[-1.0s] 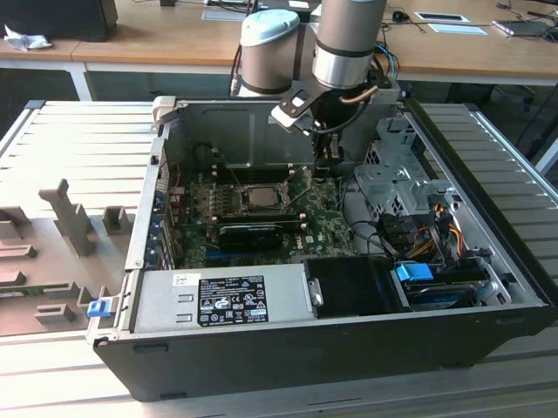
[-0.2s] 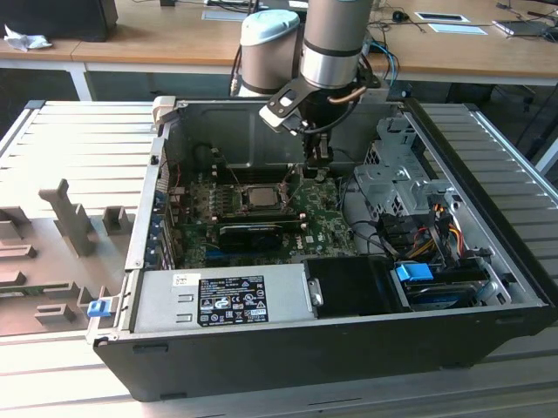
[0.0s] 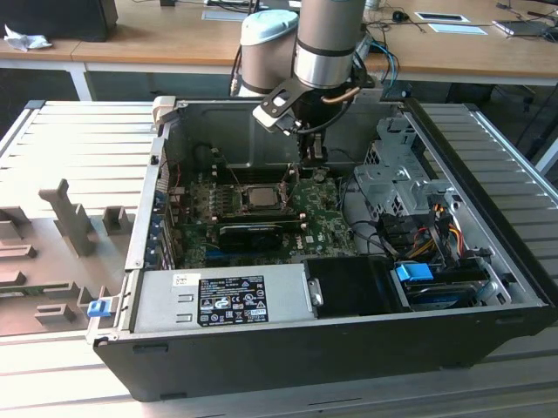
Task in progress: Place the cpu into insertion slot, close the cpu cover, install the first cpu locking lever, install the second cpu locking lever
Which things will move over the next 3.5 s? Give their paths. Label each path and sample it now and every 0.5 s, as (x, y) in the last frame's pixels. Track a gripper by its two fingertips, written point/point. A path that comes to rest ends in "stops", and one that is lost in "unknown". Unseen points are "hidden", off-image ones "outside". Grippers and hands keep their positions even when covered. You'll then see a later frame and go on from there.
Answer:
metal cpu cover: (289, 184) (285, 184) (276, 188) (264, 196) stops
metal cpu locking lever: (229, 170) (229, 170) (239, 173) (255, 179) (251, 181) stops
gripper: (309, 183)/(309, 183) (298, 184)/(298, 183) (288, 184)/(288, 184) (277, 185)/(277, 185) (270, 189)/(270, 189) (267, 191)/(267, 190) stops

